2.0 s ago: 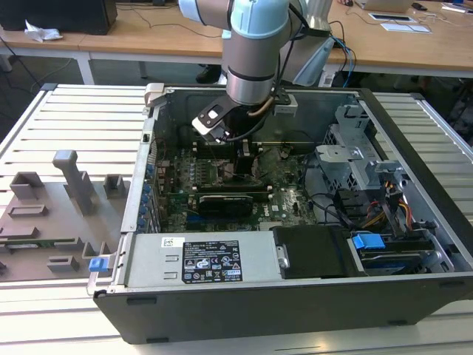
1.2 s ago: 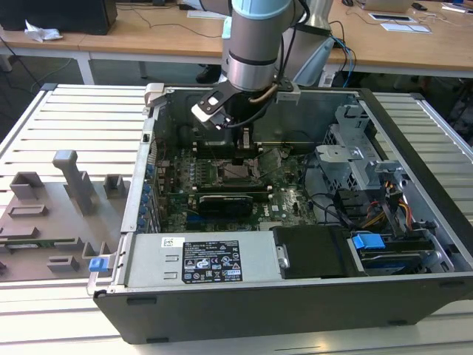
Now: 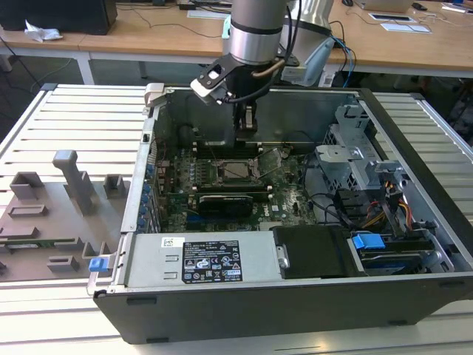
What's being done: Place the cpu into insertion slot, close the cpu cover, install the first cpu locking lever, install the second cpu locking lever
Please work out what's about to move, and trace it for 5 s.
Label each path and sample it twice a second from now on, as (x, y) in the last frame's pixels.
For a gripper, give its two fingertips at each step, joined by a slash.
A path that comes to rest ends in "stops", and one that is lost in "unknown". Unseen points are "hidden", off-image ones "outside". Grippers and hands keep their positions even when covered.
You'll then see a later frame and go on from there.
gripper: (239, 147)/(239, 147) (240, 140)/(240, 140) (240, 140)/(240, 140) (240, 140)/(240, 140) (243, 140)/(243, 140) (254, 140)/(254, 140) (266, 141)/(266, 140) (273, 141)/(273, 141) (278, 141)/(278, 141) (284, 142)/(284, 142) (288, 144)/(288, 144)

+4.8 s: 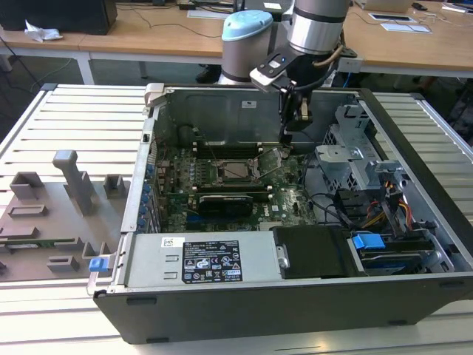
gripper: (284, 143)/(284, 143) (294, 144)/(294, 144) (302, 144)/(302, 144) (303, 145)/(303, 145) (304, 146)/(304, 146) (304, 147)/(304, 147) (304, 149)/(304, 148) (303, 152)/(303, 151) (298, 154)/(298, 154) (297, 158)/(297, 158) (296, 160)/(296, 160)

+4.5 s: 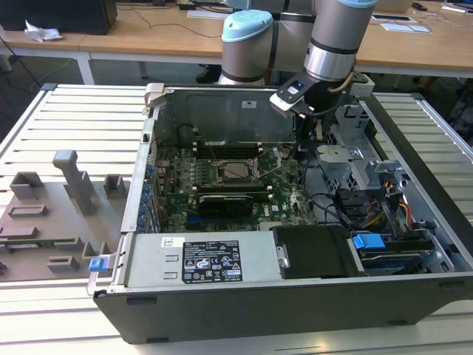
metal cpu cover: (268, 163) (268, 163) (268, 163) (267, 162) (266, 162) (265, 161) (263, 161) (261, 161) (259, 160) stops
gripper: (297, 158)/(297, 158) (296, 160)/(296, 160) (293, 161)/(293, 161) (287, 161)/(287, 161) (283, 161)/(283, 161) (281, 161)/(281, 161) (279, 161)/(279, 161) (276, 161)/(276, 161) (273, 161)/(273, 161) (270, 161)/(270, 161) (266, 161)/(266, 161)

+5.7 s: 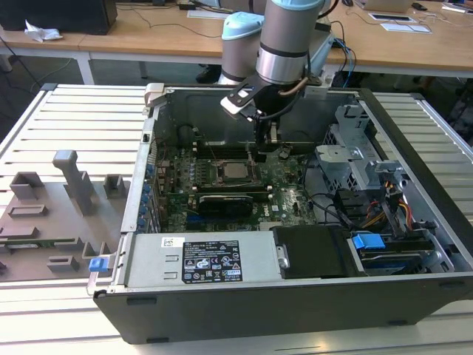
metal cpu cover: (251, 160) (247, 163) (243, 166) (238, 169) (235, 171) stops
gripper: (259, 161)/(259, 161) (255, 161)/(255, 161) (252, 162)/(252, 161) (248, 162)/(248, 161) (245, 162)/(244, 161) (240, 162)/(240, 161) (238, 162)/(238, 162) (234, 162)/(234, 162) (230, 162)/(230, 162) (229, 164)/(229, 164) (224, 168)/(224, 168)

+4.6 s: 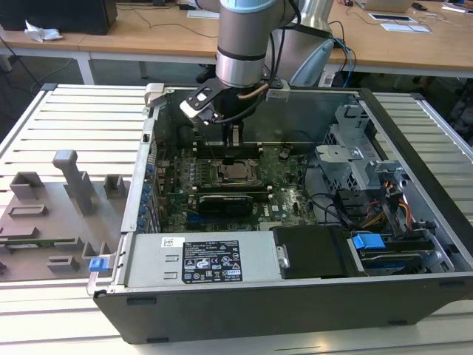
gripper: (228, 165)/(228, 164) (224, 169)/(224, 169) (221, 171)/(221, 170) (221, 172)/(221, 172) (223, 172)/(223, 172) (229, 172)/(229, 172) (231, 168)/(231, 168) (235, 168)/(235, 168) (240, 169)/(240, 168) stops

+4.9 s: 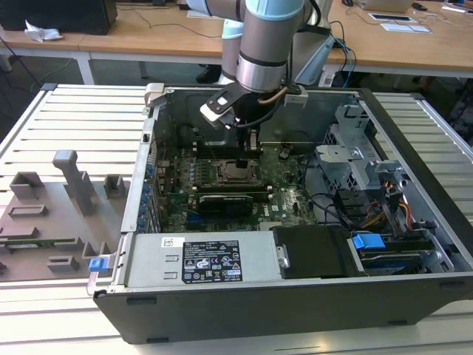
gripper: (242, 167)/(242, 167) (242, 165)/(242, 165) (242, 163)/(242, 163) (242, 161)/(242, 161) (243, 158)/(243, 158) (243, 155)/(243, 155) (244, 149)/(244, 149) stops

